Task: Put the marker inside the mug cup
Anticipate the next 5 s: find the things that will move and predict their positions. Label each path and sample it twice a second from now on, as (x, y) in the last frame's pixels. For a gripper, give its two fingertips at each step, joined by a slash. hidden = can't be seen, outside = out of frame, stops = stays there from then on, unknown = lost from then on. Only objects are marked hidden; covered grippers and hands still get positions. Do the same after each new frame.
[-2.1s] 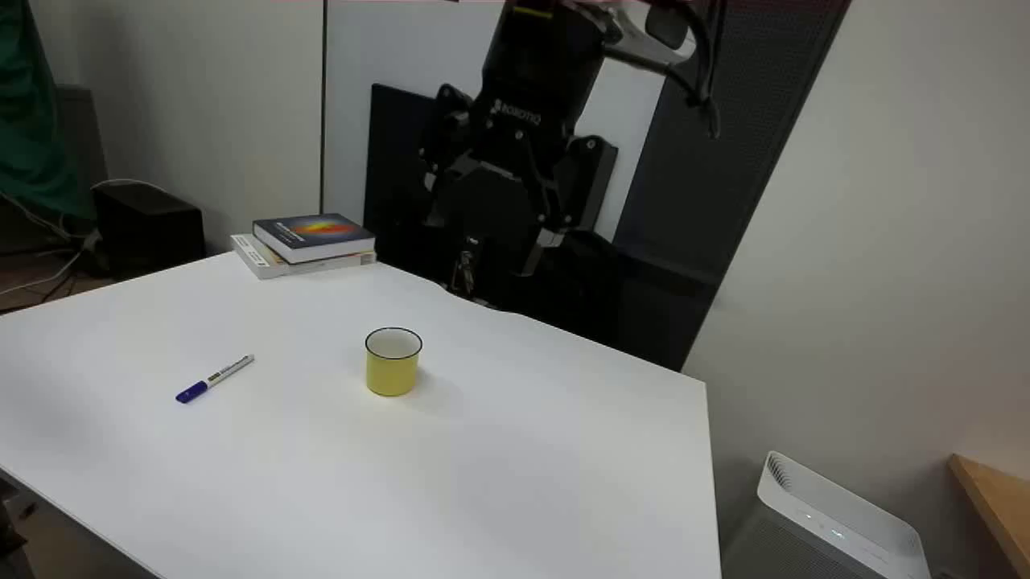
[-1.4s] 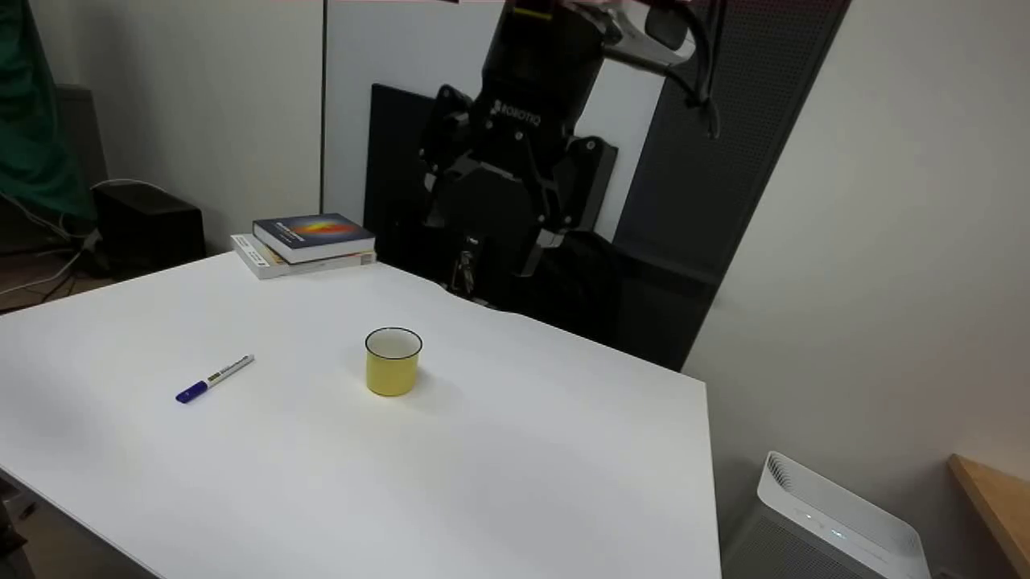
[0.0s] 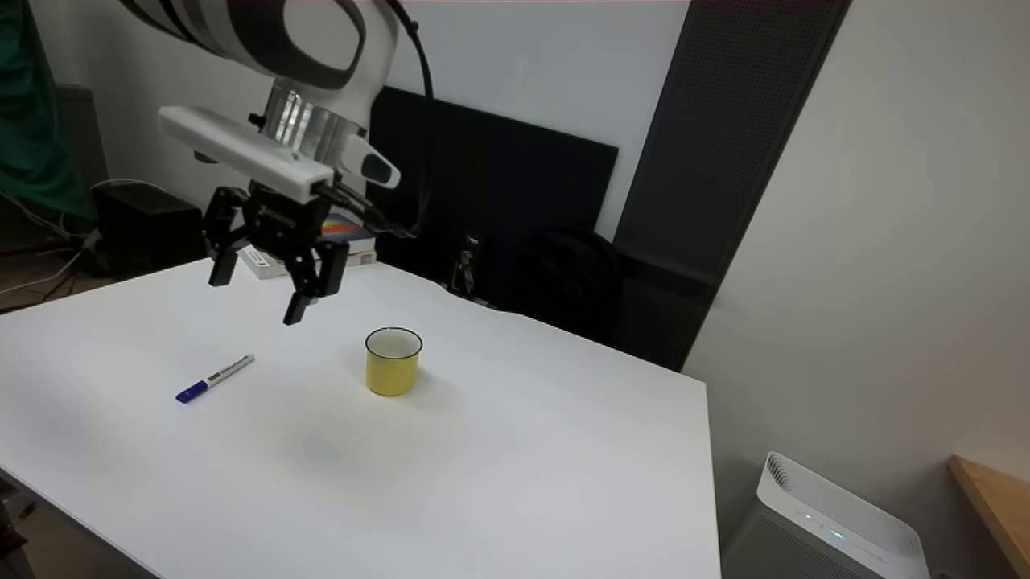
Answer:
gripper: (293, 319)/(225, 285) (239, 327)/(176, 297) (229, 335)/(164, 307) (238, 335)/(173, 309) (303, 335)/(244, 320) (316, 321)/(264, 308) (297, 327)/(251, 313) (284, 342)/(242, 326) (279, 344)/(238, 328) (274, 357)/(235, 339) (271, 362)/(234, 343)

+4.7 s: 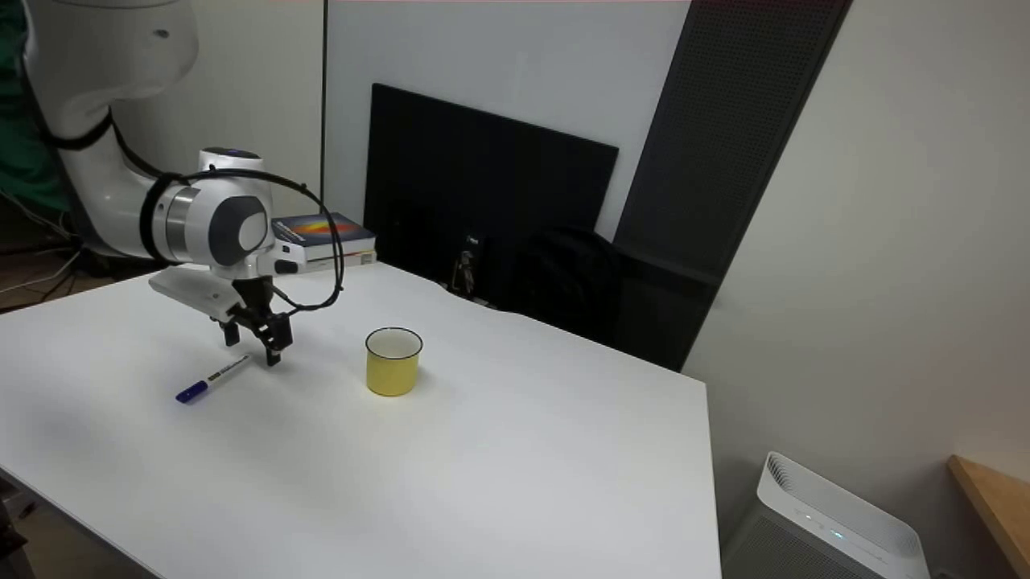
white marker with blue cap: (214, 380) (214, 380) (214, 380) (215, 380) (228, 380) (280, 365) (320, 330) (367, 304) (389, 293) (396, 302) (403, 310)
gripper: (273, 360)/(235, 342) (270, 363)/(233, 345) (263, 370)/(230, 354) (257, 366)/(242, 359) (265, 367)/(256, 362) (320, 351)/(312, 347) (354, 316)/(345, 313) (398, 285)/(389, 284) (417, 266)/(408, 266) (417, 273)/(410, 273) (424, 284)/(417, 283)

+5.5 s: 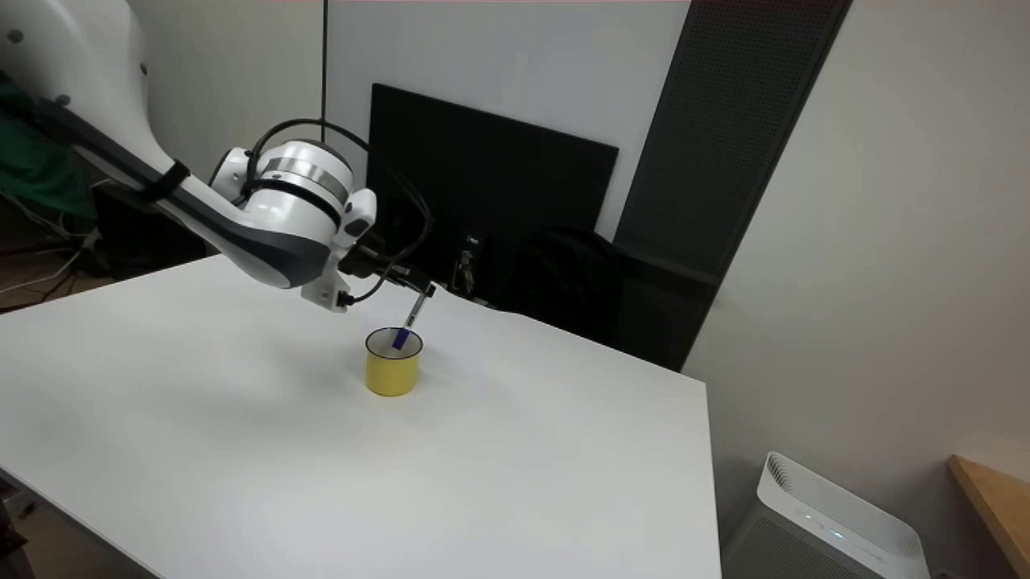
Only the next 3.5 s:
white marker with blue cap: (410, 318) (402, 332) (399, 344) (401, 351) stops
gripper: (430, 291)/(424, 289) (420, 304)/(414, 302) (419, 317)/(408, 313) (422, 319)/(400, 311) (401, 315)/(371, 304) (361, 331)/(325, 317) (297, 383)/(258, 360) (271, 385)/(233, 357)

